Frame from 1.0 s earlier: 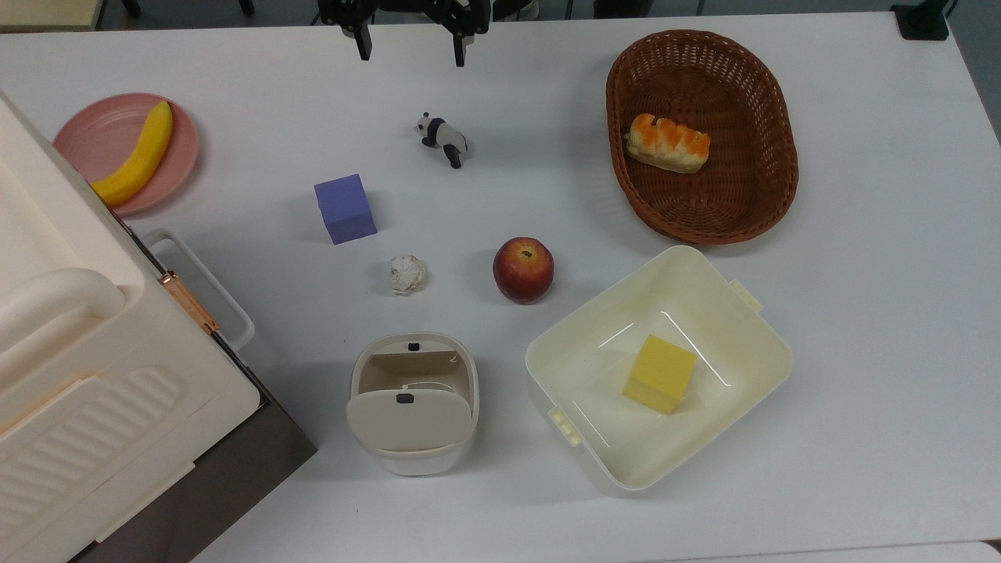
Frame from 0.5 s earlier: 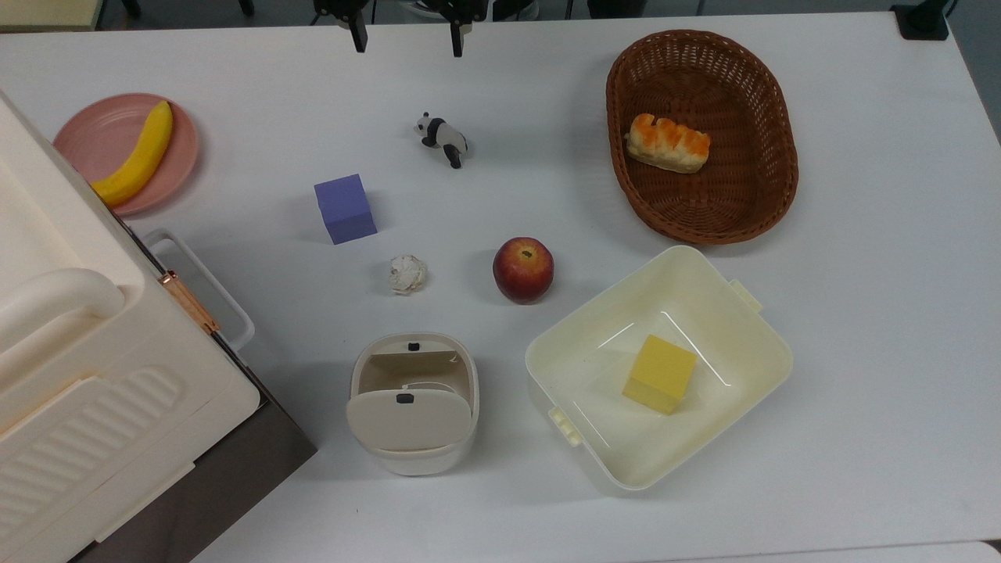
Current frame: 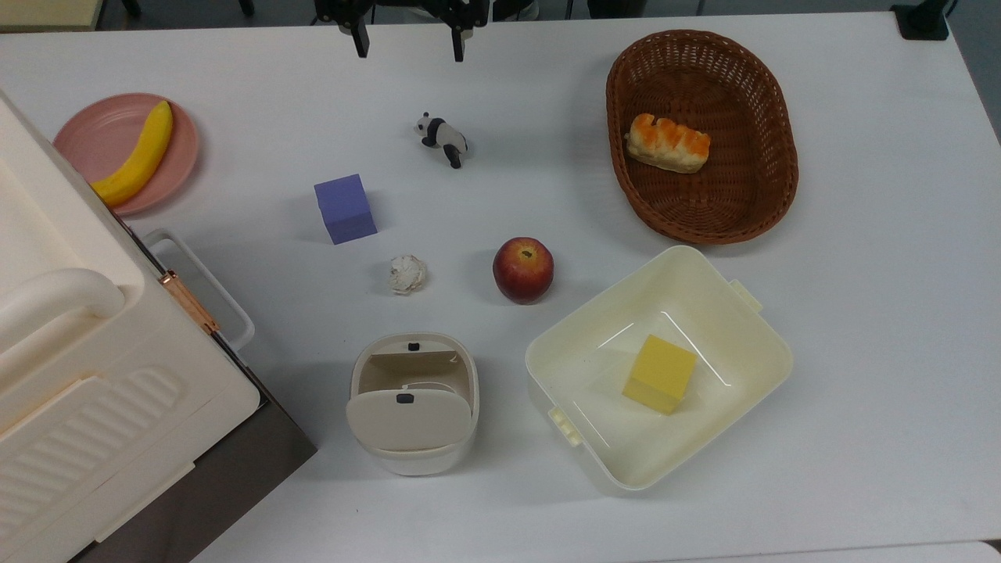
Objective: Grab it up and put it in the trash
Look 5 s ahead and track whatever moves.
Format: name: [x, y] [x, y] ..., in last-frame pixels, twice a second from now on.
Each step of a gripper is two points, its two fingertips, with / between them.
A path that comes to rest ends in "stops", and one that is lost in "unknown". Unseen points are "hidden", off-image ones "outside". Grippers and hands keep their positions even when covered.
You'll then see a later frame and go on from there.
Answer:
crumpled white paper ball: [407, 275] [407, 275] [407, 275] [407, 275] [407, 275] [407, 275] [407, 275] [407, 275] [402, 274] [397, 275] [352, 266]
gripper: [369, 53]/[456, 56] [365, 125]/[450, 130] [369, 175]/[449, 181] [356, 203]/[432, 211] [355, 225]/[428, 233] [360, 244]/[429, 250] [361, 250]/[429, 256] [368, 264]/[435, 269] [390, 269]/[418, 271] [395, 273]/[408, 273] [349, 258]/[359, 259]

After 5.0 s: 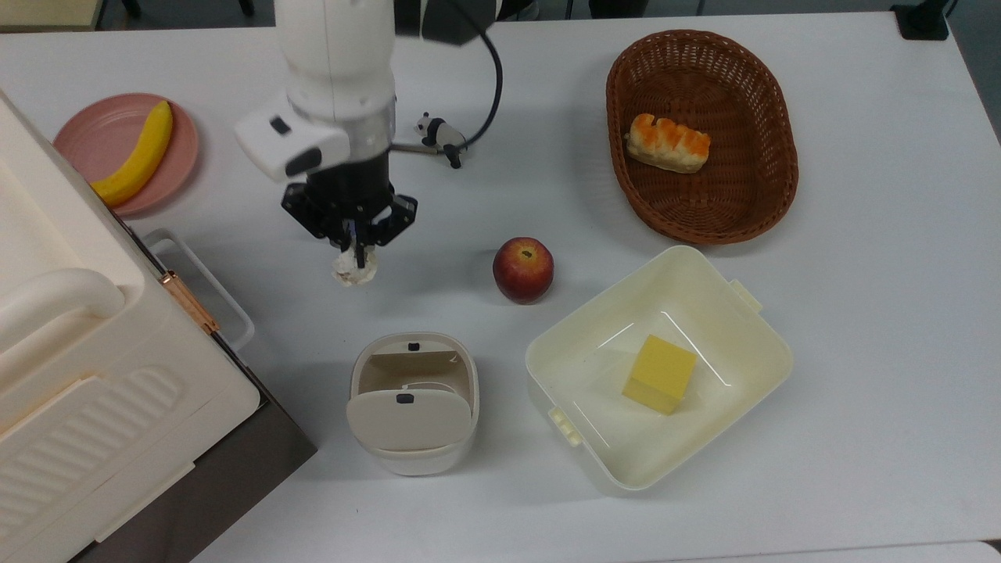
crumpled white paper ball: [353, 264] [339, 279] [354, 333] [388, 362] [409, 373] hidden hidden hidden hidden hidden hidden
gripper: [352, 261]/[362, 263] [330, 262]/[341, 264] [345, 331]/[356, 332] [385, 361]/[396, 361] [409, 376]/[419, 375] [381, 374]/[447, 372] [357, 356]/[446, 356] [333, 168]/[428, 176] [364, 74]/[454, 78] [392, 72]/[475, 71] [392, 72]/[475, 71]

